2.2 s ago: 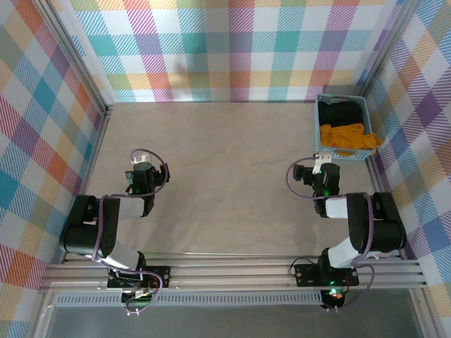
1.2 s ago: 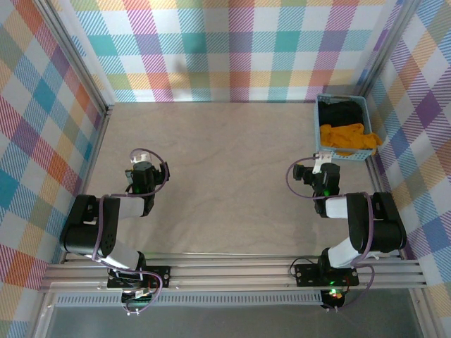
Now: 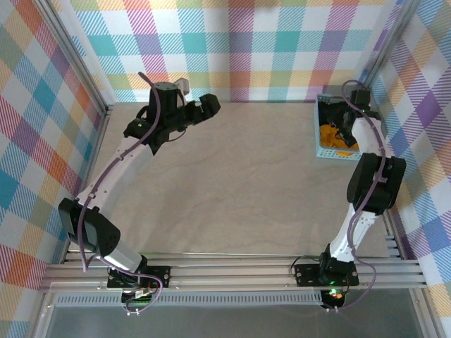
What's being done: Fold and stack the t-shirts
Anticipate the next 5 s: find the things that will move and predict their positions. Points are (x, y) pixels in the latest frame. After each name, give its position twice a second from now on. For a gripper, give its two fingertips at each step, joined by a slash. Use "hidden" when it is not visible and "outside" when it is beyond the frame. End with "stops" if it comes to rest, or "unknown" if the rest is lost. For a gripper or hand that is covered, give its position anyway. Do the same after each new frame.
orange t-shirt: (347, 139) (346, 139) (341, 127) (280, 113) (254, 154) (227, 164) (223, 156) (227, 169) (227, 193) (222, 176) (217, 159)
robot's left gripper: (196, 113)/(217, 103) (199, 118)/(219, 109) (201, 123)/(221, 115) (174, 127)/(198, 117) (148, 143)/(174, 132) (142, 148)/(168, 135) (138, 139)/(162, 125) (147, 154)/(170, 141) (168, 195)/(187, 180) (186, 187)/(187, 186) (172, 133)/(172, 133)
robot's right gripper: (334, 123)/(346, 138) (330, 137)/(332, 140) (344, 96)/(344, 96) (278, 60)/(278, 60) (195, 170)/(195, 170) (187, 131)/(187, 131) (207, 111)/(207, 111) (216, 197)/(218, 195) (255, 152)/(270, 152) (270, 152)/(275, 153) (277, 122)/(277, 122)

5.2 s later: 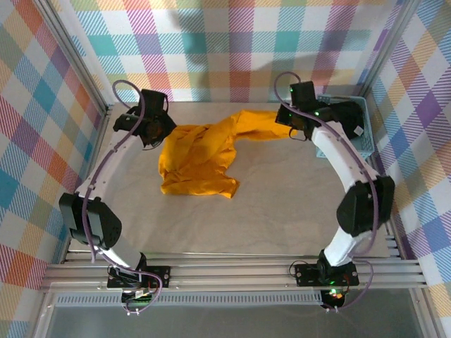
orange t-shirt: (215, 152) (215, 161) (218, 150) (220, 144) (219, 144) (218, 144) (216, 145) (212, 149) (210, 151) (209, 151) (209, 146)
robot's left gripper: (163, 129)/(164, 129) (149, 120)/(149, 119) (157, 106)/(168, 97) (207, 159)/(219, 155) (224, 172)/(233, 172) (222, 177)/(229, 178) (219, 180)/(220, 180) (151, 175)/(152, 175) (138, 184)/(138, 184) (139, 185)/(139, 184) (141, 167)/(141, 167)
robot's right gripper: (286, 114)/(286, 114) (300, 123)/(300, 123) (288, 127)/(294, 129) (290, 151)/(301, 156) (292, 158)/(302, 164) (291, 159)/(302, 164) (292, 158)/(303, 163) (301, 164)/(309, 169) (292, 172)/(299, 178) (284, 174)/(290, 180) (289, 162)/(289, 162)

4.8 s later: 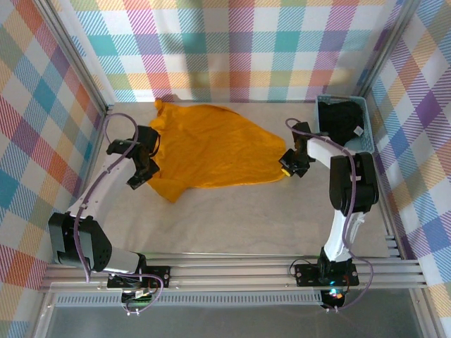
orange t-shirt: (209, 151) (212, 138) (214, 142) (214, 147) (204, 108) (205, 135) (210, 168) (214, 164) (217, 160) stops
robot's left gripper: (140, 178)/(141, 178) (129, 131)/(129, 131) (57, 84)/(58, 83) (129, 73)/(129, 72) (86, 39)/(86, 38) (152, 179)/(153, 177) (154, 170)/(156, 167) (161, 182)/(163, 180) (173, 166)/(174, 164) (164, 195)/(168, 192) (168, 227)/(177, 224)
robot's right gripper: (286, 172)/(286, 172) (298, 124)/(298, 124) (331, 87)/(331, 87) (292, 81)/(292, 81) (328, 49)/(328, 49) (306, 166)/(308, 168) (282, 163)/(288, 168) (267, 168)/(272, 171) (284, 158)/(289, 162) (282, 157)/(289, 161) (295, 193)/(303, 198)

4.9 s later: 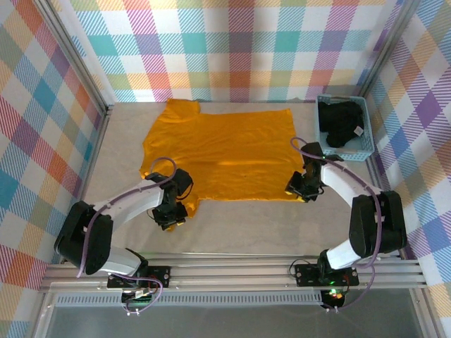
robot's left gripper: (169, 227)/(177, 224) (164, 231)/(175, 228) (172, 224)/(172, 224) (166, 221)/(166, 221) (160, 226)/(161, 226) (161, 223)/(162, 223) (158, 178)/(159, 177) (157, 166)/(158, 166) (156, 162)/(157, 161) (152, 162)/(162, 155) (154, 185)/(156, 183)
robot's right gripper: (289, 192)/(297, 197) (301, 193)/(309, 199) (302, 198)/(306, 200) (303, 200)/(307, 202) (306, 199)/(306, 199) (304, 207)/(304, 207) (302, 176)/(302, 176) (300, 168)/(300, 168) (298, 162)/(298, 162) (292, 157)/(301, 163) (290, 178)/(294, 180)

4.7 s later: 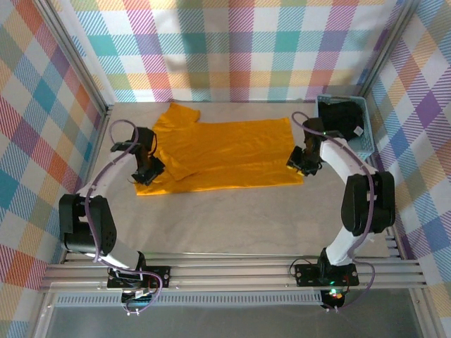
orange t-shirt: (219, 153) (218, 153) (217, 169) (217, 169) (217, 169) (217, 169) (217, 169) (218, 170) (214, 184) (213, 188) (213, 188)
robot's left gripper: (151, 180)/(157, 174) (153, 188)/(155, 186) (145, 205)/(150, 200) (168, 199)/(174, 188) (177, 191)/(177, 191) (188, 171)/(189, 171) (185, 174)/(196, 169) (167, 194)/(172, 191) (161, 213)/(166, 210) (157, 174)/(164, 169) (163, 136)/(171, 130)
robot's right gripper: (291, 167)/(298, 171) (291, 178)/(295, 180) (291, 200)/(297, 203) (278, 175)/(288, 181) (275, 175)/(285, 181) (275, 175)/(285, 180) (275, 175)/(285, 181) (278, 190)/(285, 193) (279, 213)/(288, 215) (280, 178)/(290, 181) (289, 153)/(297, 156)

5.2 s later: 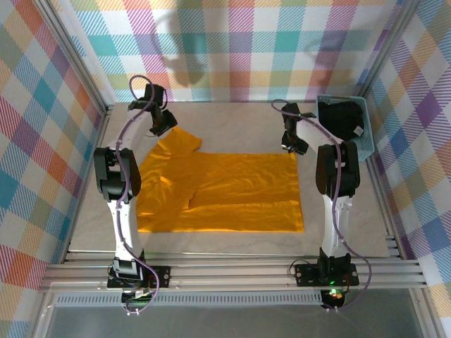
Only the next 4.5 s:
orange t-shirt: (213, 188) (213, 188) (213, 188) (213, 188) (213, 188) (213, 189) (213, 197) (213, 202) stops
robot's left gripper: (163, 130)/(171, 125) (164, 128)/(173, 123) (164, 129)/(172, 125) (169, 131)/(176, 128) (173, 130)/(173, 130) (163, 128)/(163, 128) (146, 166)/(146, 166) (139, 204)/(140, 203) (137, 211)/(138, 211) (141, 216)/(141, 216)
robot's right gripper: (291, 149)/(298, 151) (292, 153)/(294, 154) (292, 154)/(292, 154) (291, 155)/(291, 155) (289, 154)/(289, 154) (290, 147)/(290, 147) (293, 163)/(293, 163) (298, 186)/(298, 186) (301, 189)/(301, 189) (298, 190)/(307, 193)

